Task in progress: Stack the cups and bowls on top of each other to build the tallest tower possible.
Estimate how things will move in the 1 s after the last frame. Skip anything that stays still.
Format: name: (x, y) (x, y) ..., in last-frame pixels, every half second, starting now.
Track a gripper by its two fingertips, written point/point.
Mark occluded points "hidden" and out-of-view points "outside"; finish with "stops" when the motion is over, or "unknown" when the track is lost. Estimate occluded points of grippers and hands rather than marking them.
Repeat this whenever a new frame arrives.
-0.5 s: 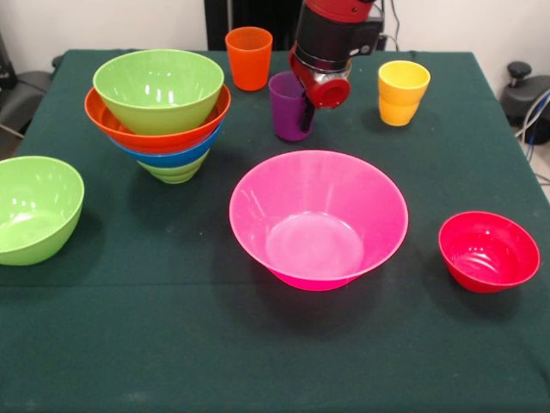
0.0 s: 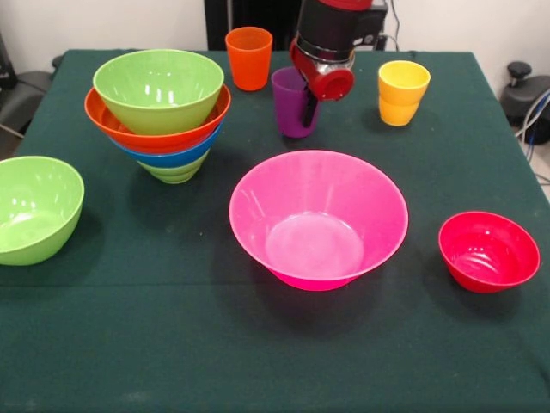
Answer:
purple cup: (295, 102) (297, 92) (298, 87)
robot gripper: (307, 127)/(302, 120) (309, 116)/(305, 110) (310, 111)/(306, 105)

